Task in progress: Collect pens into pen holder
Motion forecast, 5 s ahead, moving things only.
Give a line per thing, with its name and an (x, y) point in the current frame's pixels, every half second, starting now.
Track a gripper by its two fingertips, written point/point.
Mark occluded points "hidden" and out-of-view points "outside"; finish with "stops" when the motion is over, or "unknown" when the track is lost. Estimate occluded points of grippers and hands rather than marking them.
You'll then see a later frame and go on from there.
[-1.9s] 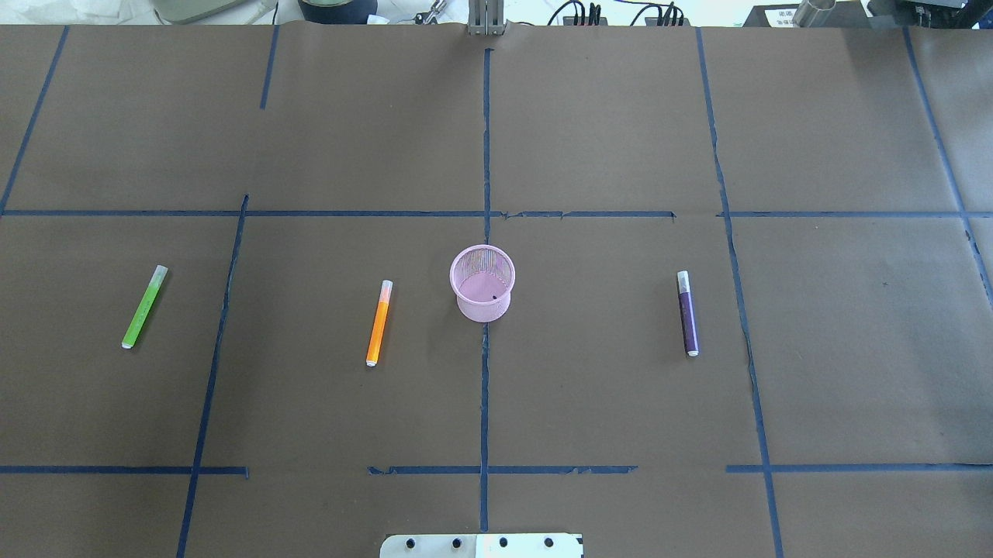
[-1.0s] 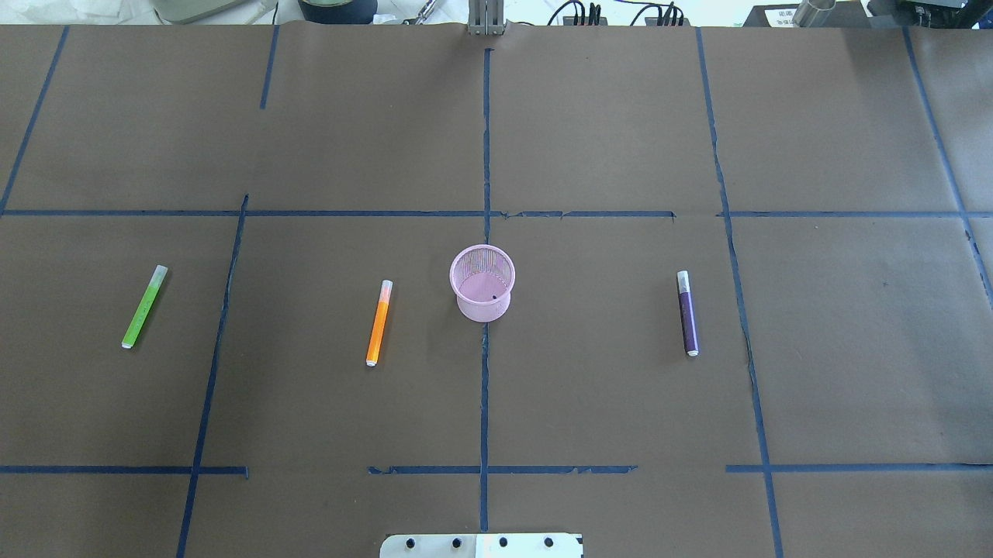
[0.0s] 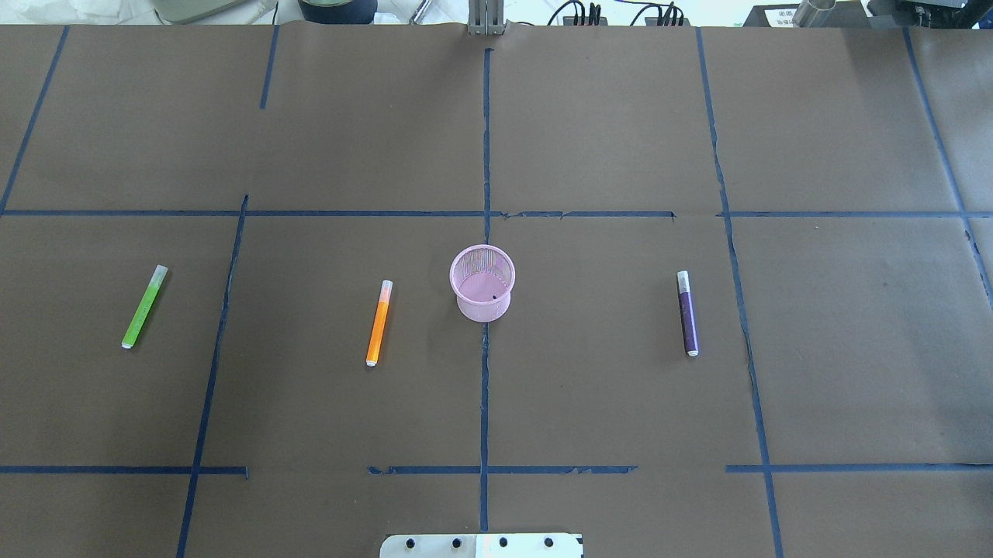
green pen: (144, 307) (144, 307) (144, 307) (144, 307) (144, 307) (144, 307) (185, 294) (259, 270) (333, 246) (404, 240) (474, 253)
robot's left gripper: outside outside (42, 272)/(94, 288) (100, 284)/(151, 299) (108, 285)/(159, 299) (119, 285)/(165, 298) (145, 292)/(154, 294) (193, 259)/(201, 262) (306, 227)/(315, 231) (430, 224)/(440, 228) (480, 244)/(490, 248)

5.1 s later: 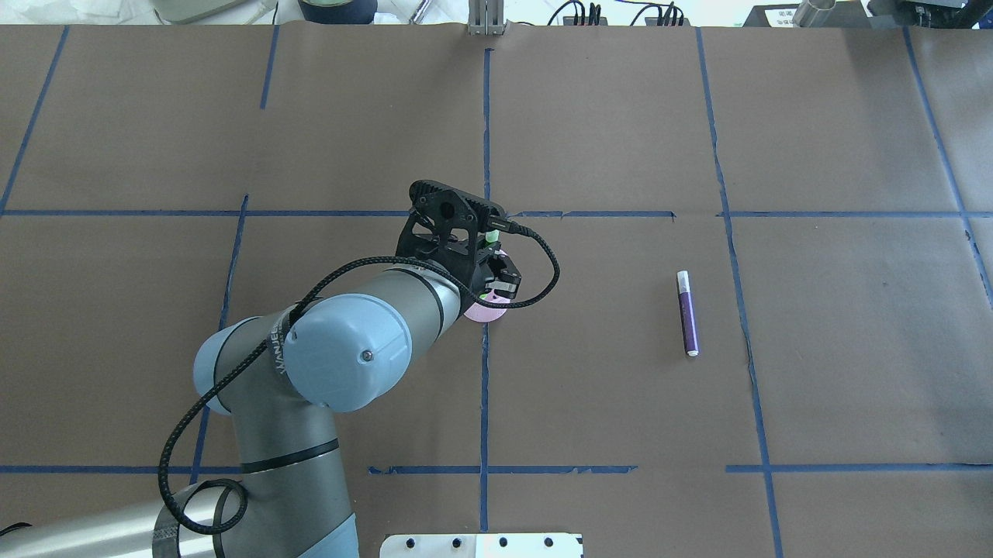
green pen: (489, 256) (493, 257) (484, 266) (480, 270) stops
robot's left gripper: (484, 245)/(495, 249) (490, 238)/(501, 242) (472, 229)/(495, 238) (434, 204)/(478, 222) (333, 194)/(374, 208) (247, 192)/(287, 207) (221, 191)/(262, 210) (218, 190)/(259, 209) (217, 190)/(259, 209) (214, 186)/(256, 205) (158, 184)/(199, 209)
robot's right gripper: outside outside outside outside outside outside outside outside outside outside (980, 252)/(988, 250)

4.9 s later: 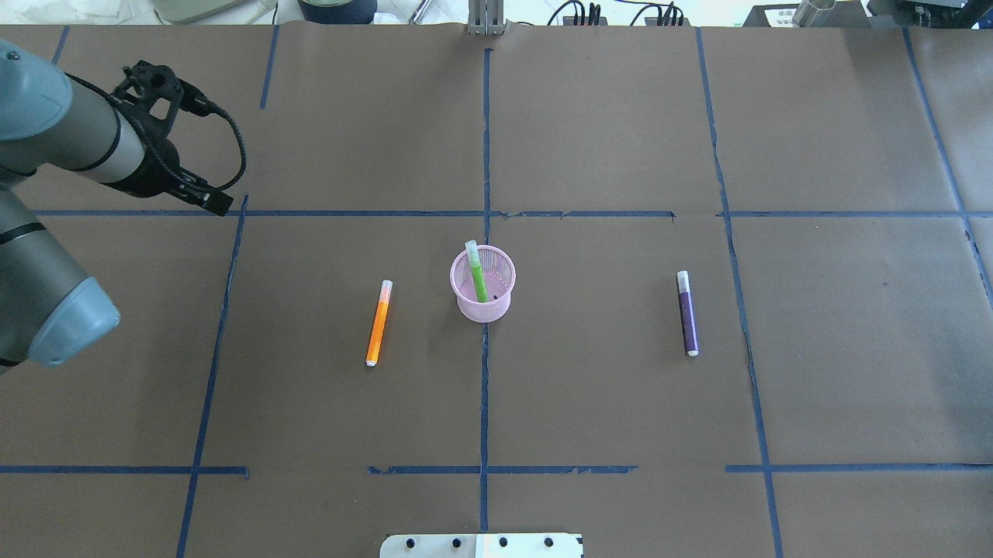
yellow pen: hidden (827, 215) (622, 199) (533, 214) (501, 223) (488, 256) (482, 273) stops
robot's left gripper: (170, 184)/(211, 208) (74, 174)/(114, 205) (43, 176)/(87, 210) (37, 174)/(84, 209) (31, 168)/(79, 204) (31, 166)/(82, 203) (101, 185)/(154, 211) (246, 246)/(299, 259) (322, 297)/(377, 305) (345, 300)/(387, 307) (355, 302)/(391, 310)
robot's right gripper: (990, 259)/outside (823, 204)/(832, 203) (618, 187)/(627, 188) (527, 203)/(537, 205) (495, 214)/(507, 216) (485, 231)/(510, 234) (485, 232)/(543, 240) (556, 210)/(610, 221) (667, 179)/(718, 196) (723, 176)/(774, 195) (729, 177)/(780, 195)

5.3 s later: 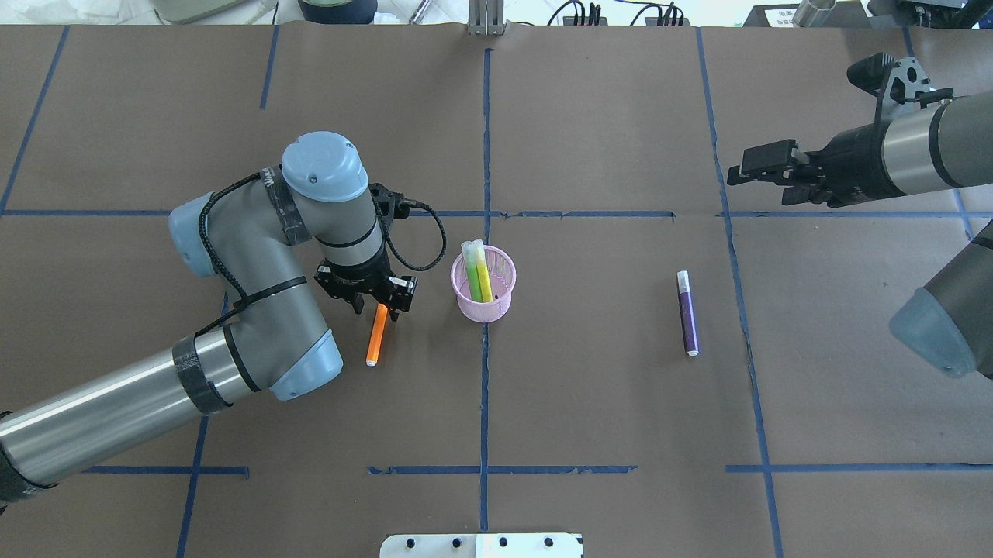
orange pen: (379, 322) (379, 322) (386, 305) (413, 259) (440, 236) (461, 243) (478, 255) (490, 269) (497, 277) stops
robot's left gripper: (360, 309)/(396, 316) (373, 314)/(394, 319) (382, 308)/(392, 310) (405, 239)/(416, 242) (445, 228)/(457, 230) (461, 237)/(473, 239) (473, 237)/(485, 239) (461, 235)/(503, 241) (425, 219)/(480, 235) (335, 224)/(385, 241) (315, 227)/(365, 246)
robot's right gripper: (730, 178)/(781, 196) (730, 179)/(781, 197) (732, 176)/(782, 195) (741, 172)/(792, 191) (745, 170)/(796, 190) (748, 171)/(798, 190) (750, 171)/(801, 190) (751, 177)/(802, 196) (709, 246)/(762, 260) (672, 311)/(729, 318) (670, 306)/(723, 310)

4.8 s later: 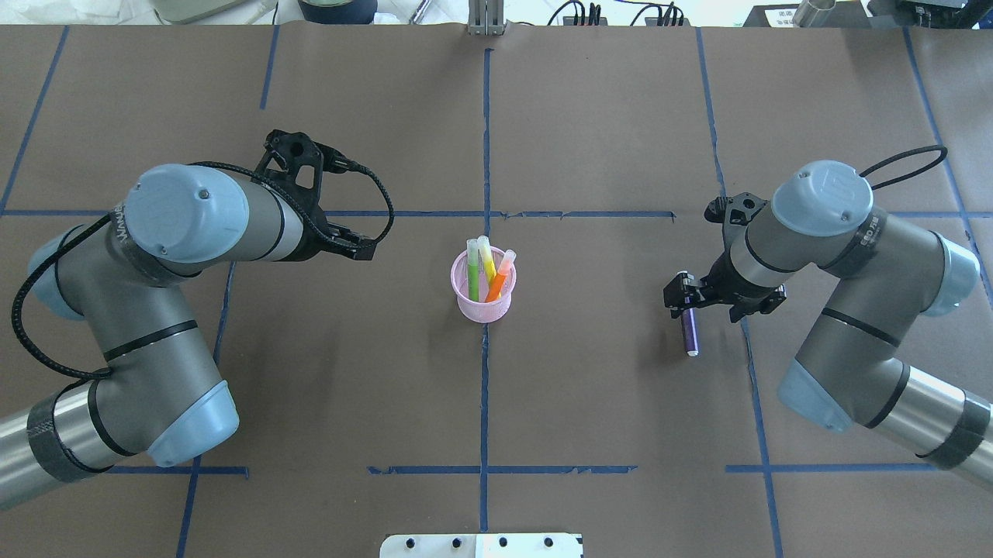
purple pen: (687, 313) (687, 313) (687, 313) (688, 312) (673, 286) (621, 259) (551, 242) (511, 242) (488, 249) (484, 261) (487, 273)
robot's left gripper: (318, 227)/(367, 245) (314, 228)/(364, 246) (314, 227)/(365, 246) (314, 227)/(366, 245) (313, 226)/(365, 245) (307, 226)/(360, 246) (300, 224)/(357, 245) (296, 224)/(355, 245) (291, 225)/(350, 246) (286, 225)/(344, 246) (198, 193)/(253, 223)
robot's right gripper: (674, 312)/(729, 316) (663, 307)/(715, 310) (666, 312)/(708, 315) (676, 310)/(701, 312) (671, 290)/(682, 291) (615, 246)/(627, 246) (541, 235)/(554, 236) (502, 236)/(515, 236) (479, 245)/(492, 245) (447, 254)/(502, 248) (488, 231)/(553, 218)

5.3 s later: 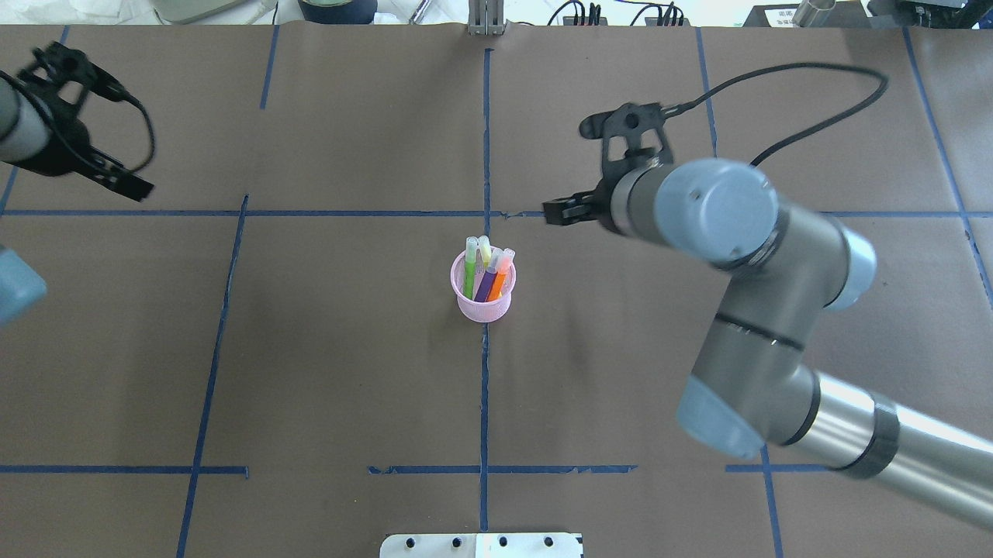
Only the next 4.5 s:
robot's left gripper: (104, 160)/(157, 193) outside outside outside outside outside outside outside outside outside
robot's right gripper: (560, 207)/(622, 193) (736, 159)/(792, 146) (903, 124)/(957, 112) (972, 128)/outside (985, 145)/outside outside outside outside stops

